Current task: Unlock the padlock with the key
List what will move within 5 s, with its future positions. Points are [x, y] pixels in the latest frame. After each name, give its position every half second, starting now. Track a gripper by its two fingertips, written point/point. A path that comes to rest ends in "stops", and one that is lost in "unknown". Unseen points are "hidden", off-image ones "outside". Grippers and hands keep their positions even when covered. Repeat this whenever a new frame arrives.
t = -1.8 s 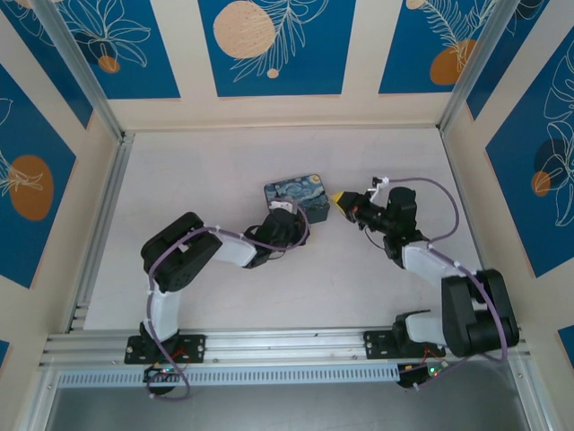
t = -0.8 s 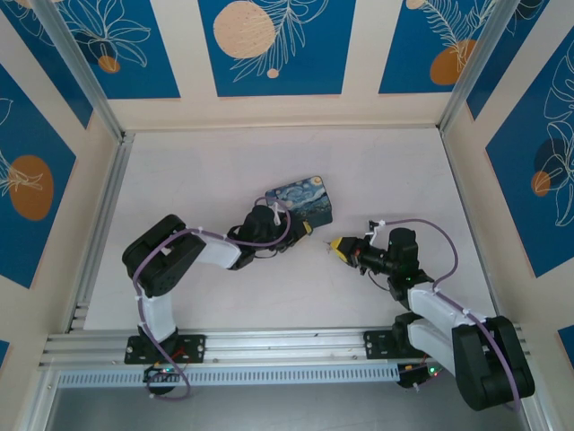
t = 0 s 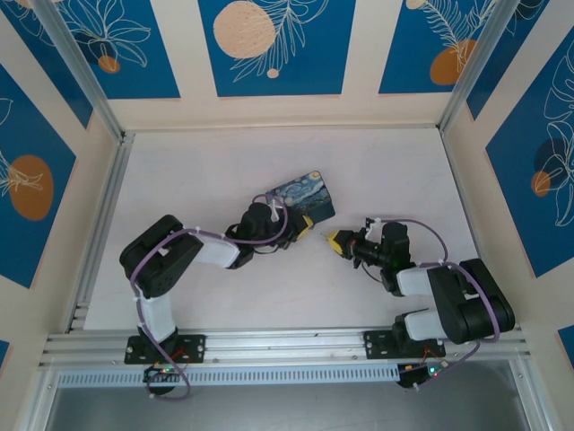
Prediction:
small blue padlock: [311, 225] [310, 223] [309, 221] [309, 221] [309, 221] [309, 221] [309, 221] [309, 221] [307, 220] [305, 216] [304, 213]
small silver keys on a ring: [326, 238] [321, 233] [318, 229] [318, 228] [317, 225] [316, 225] [316, 225] [316, 225] [314, 223] [310, 219] [310, 216]
robot's right gripper: [329, 236]/[330, 236] [326, 230]/[326, 230] [322, 228]/[322, 229] [322, 225]/[322, 226] [321, 224]/[321, 225] [321, 224]/[321, 224] [321, 224]/[321, 224] [320, 225]/[320, 225] [318, 223]/[318, 223] [316, 218]/[316, 219] [314, 215]/[314, 215]

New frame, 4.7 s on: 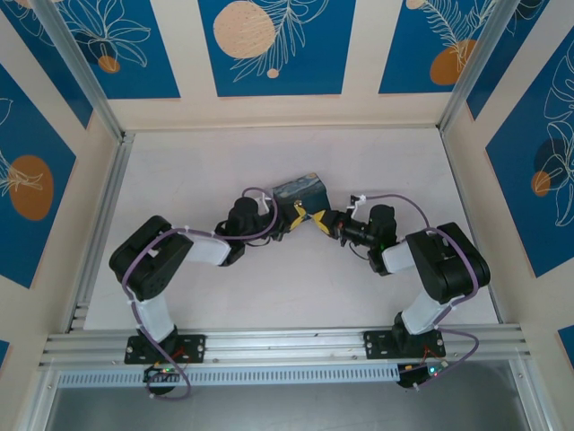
small blue padlock: [304, 214] [304, 213] [302, 210] [300, 207] [299, 209] [298, 212] [299, 218] [299, 225] [300, 233] stops
robot's left gripper: [304, 215]/[304, 214] [304, 214]/[304, 214] [304, 214]/[304, 213] [300, 208]/[300, 208] [301, 208]/[301, 208] [298, 210]/[299, 210] [297, 223]/[297, 223] [299, 230]/[299, 230] stops
robot's right gripper: [315, 216]/[315, 216] [314, 215]/[315, 215] [314, 215]/[314, 215] [309, 209]/[309, 209] [308, 207]/[308, 208] [305, 208]/[305, 208] [301, 208]/[303, 220] [313, 221]/[324, 232] [305, 240]/[318, 236] [307, 240]/[317, 236] [305, 240]/[313, 236]

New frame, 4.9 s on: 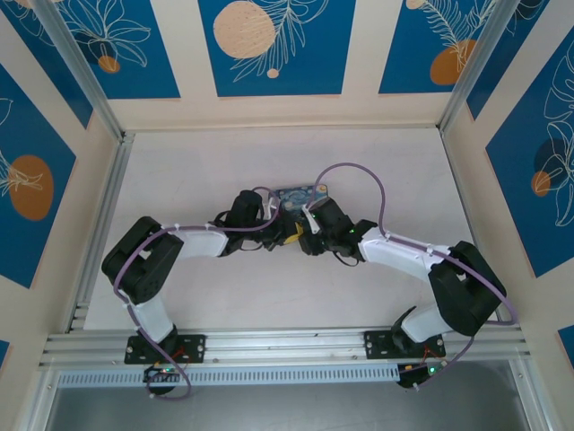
blue Starry Night tin box: [300, 207] [300, 207] [301, 207] [303, 209] [304, 210] [304, 211] [305, 212] [305, 213] [305, 216] [306, 218] [301, 215]
small blue padlock: [300, 233] [300, 231] [300, 232] [301, 233] [301, 233] [301, 233] [301, 233] [301, 237] [300, 242] [300, 247] [303, 246]
robot's left gripper: [301, 233]/[301, 233] [300, 232]/[300, 232] [301, 232]/[301, 232] [301, 235]/[301, 234] [301, 236]/[301, 235] [301, 235]/[301, 235] [301, 235]/[301, 235] [301, 235]/[301, 234] [296, 244]/[296, 244] [293, 251]/[301, 245] [273, 250]/[292, 241]
robot's right gripper: [305, 241]/[314, 236] [305, 238]/[309, 236] [308, 238]/[310, 238] [306, 233]/[318, 230] [307, 238]/[318, 231] [303, 244]/[315, 236] [302, 242]/[310, 236] [298, 244]/[310, 236] [304, 248]/[320, 244] [302, 251]/[317, 255] [306, 230]/[321, 237]

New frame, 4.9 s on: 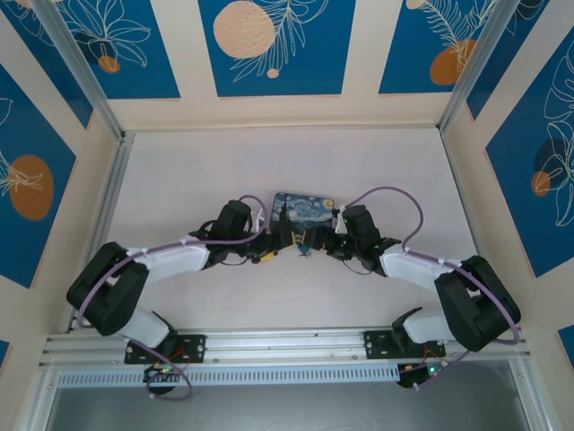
robot's left gripper: [278, 253]/[295, 244] [266, 238]/[286, 228] [265, 220]/[287, 209] [262, 220]/[283, 208] [262, 221]/[284, 209] [256, 216]/[280, 206] [251, 214]/[276, 203] [251, 209]/[276, 198] [245, 212]/[272, 205] [241, 216]/[270, 212] [243, 219]/[271, 216]
robot's right gripper: [305, 238]/[320, 244] [306, 223]/[319, 228] [305, 239]/[316, 242] [303, 239]/[310, 240] [303, 239]/[306, 240] [298, 241]/[309, 242] [294, 240]/[303, 239] [300, 241]/[300, 241] [302, 243]/[302, 243] stops

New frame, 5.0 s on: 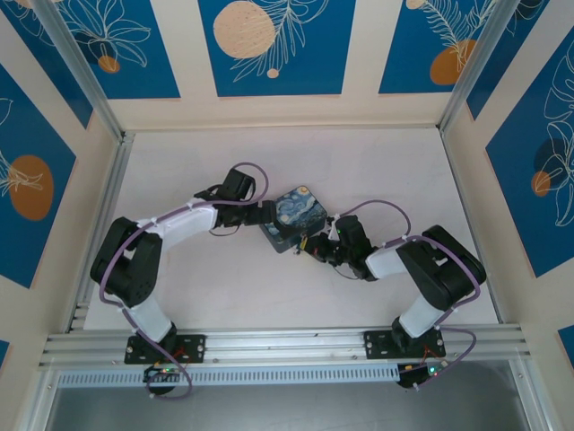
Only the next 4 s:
small blue padlock: [302, 242] [305, 240] [310, 233] [321, 222] [340, 239] [347, 246] stops
small silver keys on a ring: [297, 251] [298, 251] [305, 242] [317, 232] [332, 246] [338, 252] stops
robot's left gripper: [243, 219]/[271, 216] [245, 220]/[273, 216] [247, 219]/[274, 215] [248, 219]/[275, 215] [240, 220]/[269, 218] [225, 208]/[256, 205] [175, 199]/[211, 198] [145, 209]/[179, 203] [171, 211]/[202, 212]
robot's right gripper: [304, 246]/[304, 246] [307, 243]/[308, 243] [314, 234]/[314, 234] [324, 224]/[324, 224] [342, 244]/[343, 245] [348, 243]/[363, 259] [380, 199]/[406, 218] [379, 201]/[410, 209] [367, 210]/[397, 212]

